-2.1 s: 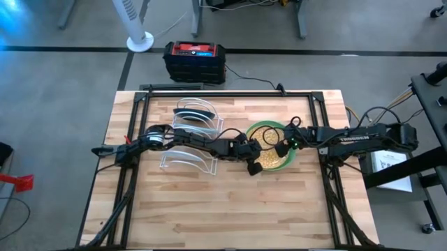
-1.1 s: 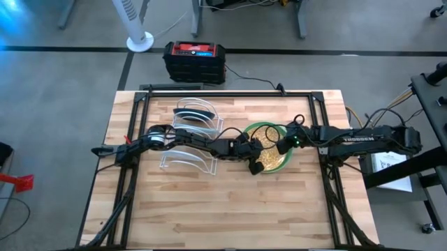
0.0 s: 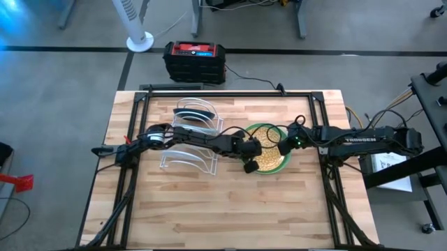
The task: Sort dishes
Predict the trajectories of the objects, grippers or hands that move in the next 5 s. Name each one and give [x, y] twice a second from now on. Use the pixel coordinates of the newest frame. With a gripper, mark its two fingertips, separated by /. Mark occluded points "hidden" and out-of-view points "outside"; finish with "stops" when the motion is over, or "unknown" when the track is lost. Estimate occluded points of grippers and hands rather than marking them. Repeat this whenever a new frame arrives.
yellow patterned plate with white underside: [263, 149] [265, 149] [266, 150] [266, 150] [266, 149] [265, 149] [267, 147] [269, 144] [269, 143] stops
green plate: [265, 149] [267, 148] [269, 149] [268, 149] [267, 149] [266, 149] [267, 147] [269, 145] [267, 144] [267, 142] [266, 139]
robot's left gripper: [251, 151]/[251, 151] [253, 152]/[253, 152] [256, 154]/[256, 154] [258, 154]/[258, 154] [262, 151]/[262, 151] [265, 148]/[265, 148] [269, 144]/[269, 144] [273, 138]/[273, 138] [270, 121]/[270, 121] [264, 120]/[266, 124] [262, 118]/[265, 128]
robot's right gripper: [283, 143]/[284, 143] [281, 147]/[286, 145] [276, 149]/[281, 148] [277, 147]/[279, 146] [277, 143]/[278, 142] [278, 140]/[278, 140] [279, 137]/[280, 137] [281, 132]/[281, 132] stops

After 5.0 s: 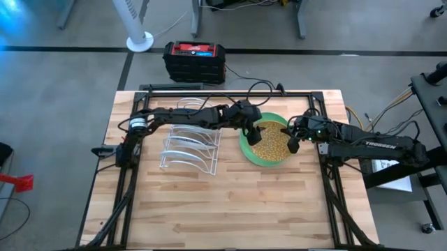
yellow patterned plate with white underside: [271, 141] [270, 139] [270, 139] [270, 137] [271, 133] [270, 129] [268, 125] [265, 123] [262, 125] [264, 129] [267, 133]
robot's left gripper: [262, 118]/[265, 128] [264, 125]/[266, 133] [265, 129]/[266, 130] [267, 126]/[267, 127] [269, 123]/[269, 123] [270, 118]/[270, 119] [269, 120]/[269, 121] [266, 125]/[266, 126] [264, 128]/[264, 128] [266, 134]/[266, 135] [275, 142]/[275, 142]
robot's right gripper: [282, 130]/[282, 130] [281, 128]/[281, 128] [280, 127]/[280, 127] [280, 126]/[282, 124] [282, 125]/[285, 121] [288, 122]/[291, 117] [295, 130]/[296, 127] [294, 138]/[294, 138] [288, 139]/[285, 142] [286, 137]/[283, 140] [284, 134]/[282, 138]

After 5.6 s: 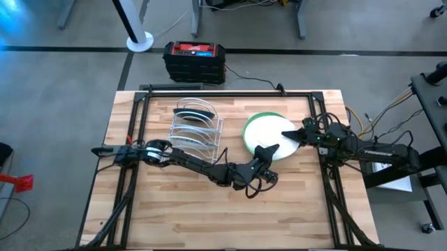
yellow patterned plate with white underside: [271, 137] [272, 134] [273, 131] [273, 128] [275, 125] [276, 120] [277, 115] [272, 114] [261, 116] [243, 126] [228, 135]
robot's left gripper: [279, 147]/[279, 147] [279, 146]/[279, 148] [277, 143]/[277, 147] [274, 140]/[274, 145] [270, 137]/[271, 144] [267, 140]/[269, 147] [263, 141]/[267, 149] [256, 134]/[263, 143] [223, 115]/[235, 126] [193, 100]/[208, 111] [180, 96]/[196, 107]
robot's right gripper: [281, 134]/[280, 136] [281, 134]/[280, 134] [282, 132]/[282, 132] [283, 130]/[283, 130] [283, 128]/[283, 128] [285, 126]/[284, 126] [285, 124]/[284, 123] [280, 123]/[280, 122] [268, 127]/[268, 126] [253, 135]/[253, 134] [237, 144]/[236, 143]

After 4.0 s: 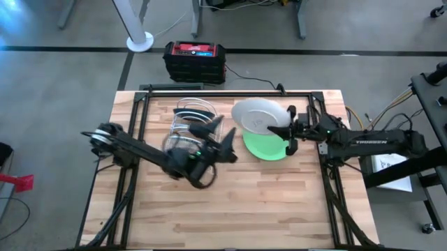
yellow patterned plate with white underside: [261, 116] [243, 126] [228, 135] [224, 137] [221, 142] [217, 147] [211, 150] [205, 152] [200, 152] [196, 152] [194, 152]
robot's left gripper: [223, 115]/[235, 126] [193, 100]/[208, 111] [180, 96]/[196, 107] [180, 97]/[196, 108] [180, 97]/[196, 108] [181, 99]/[197, 110] [182, 100]/[198, 111] [183, 101]/[199, 112] stops
robot's right gripper: [268, 127]/[268, 126] [253, 135]/[253, 134] [237, 144]/[236, 143] [233, 145]/[233, 144] [230, 149]/[229, 148] [226, 153]/[226, 152] [220, 156]/[220, 155] [213, 157]/[213, 156] [209, 157]/[209, 156] [205, 159]/[205, 158] [202, 159]/[201, 158]

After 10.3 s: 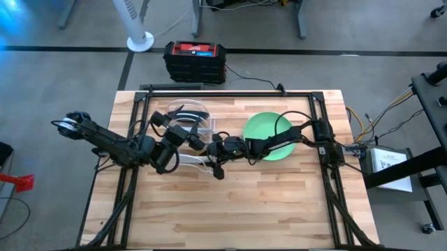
robot's left gripper: [184, 106]/[199, 116] [184, 106]/[199, 116] [184, 106]/[199, 116] [184, 106]/[199, 116] [184, 106]/[199, 116] [184, 106]/[199, 116] [183, 110]/[197, 120] [190, 139]/[201, 152] [200, 157]/[200, 158] stops

